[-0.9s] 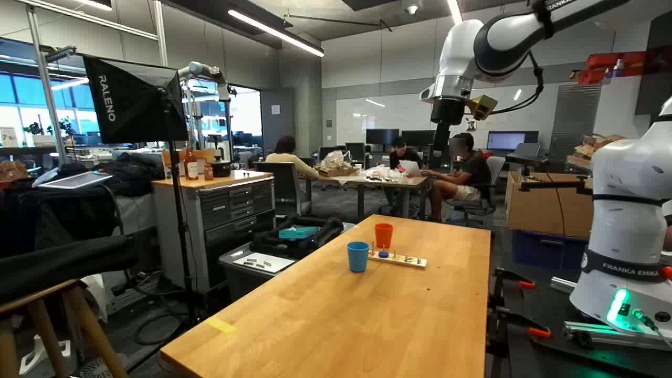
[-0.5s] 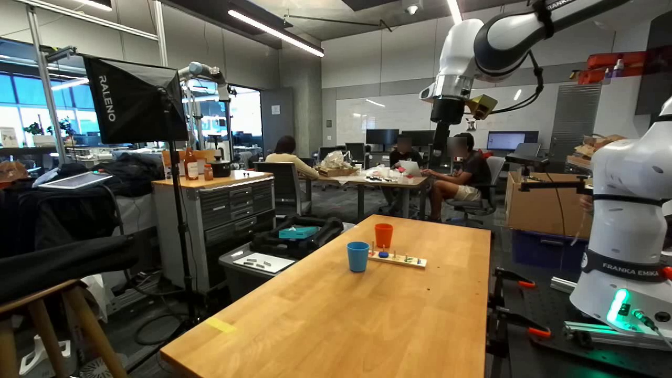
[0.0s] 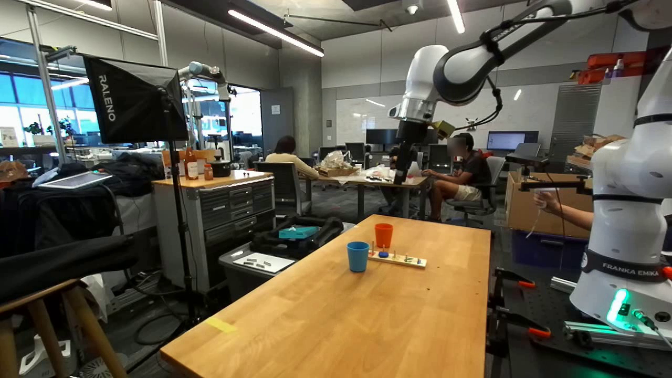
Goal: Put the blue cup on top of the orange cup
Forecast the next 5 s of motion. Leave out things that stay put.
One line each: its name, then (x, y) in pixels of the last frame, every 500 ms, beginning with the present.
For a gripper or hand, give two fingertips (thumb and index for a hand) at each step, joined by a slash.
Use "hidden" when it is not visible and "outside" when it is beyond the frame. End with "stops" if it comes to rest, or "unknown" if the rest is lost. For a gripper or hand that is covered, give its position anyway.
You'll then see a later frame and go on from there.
blue cup: (358, 256) (358, 256) (358, 256) (358, 256) (358, 256) (358, 256) (358, 255) (356, 229) (355, 203) (373, 202) (381, 210)
white handheld controller: (541, 196) (531, 207) (520, 212) (514, 217) (512, 224) (516, 223) (518, 219) (534, 215) (550, 211) (546, 225) (545, 229)
human hand: (541, 192)/(533, 196) (530, 206)/(521, 211) (519, 213)/(511, 217) (513, 218)/(505, 221) (511, 225)/(503, 227) (515, 224)/(506, 227) (517, 219)/(509, 223) (533, 215)/(526, 218) (550, 210)/(543, 214) (547, 224)/(540, 229) (547, 228)/(539, 234)
gripper: (401, 181)/(398, 185) (380, 209)/(373, 216) (371, 228)/(364, 238) (361, 235)/(352, 245) (359, 243)/(350, 254) (358, 253)/(353, 259) (355, 254)/(354, 255) (341, 233)/(340, 234) (350, 201)/(349, 201) (368, 200)/(367, 201) (376, 209)/(375, 210)

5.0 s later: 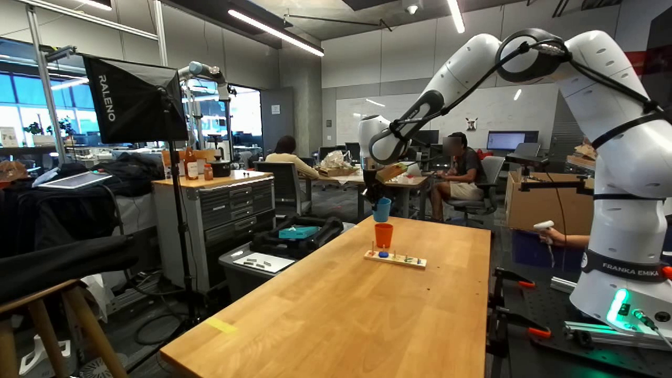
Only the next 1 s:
blue cup: (381, 210) (383, 220) (384, 230)
white handheld controller: (545, 229) (545, 222) (545, 215)
human hand: (547, 228)/(539, 234) (546, 221)/(538, 227) (545, 215)/(538, 220)

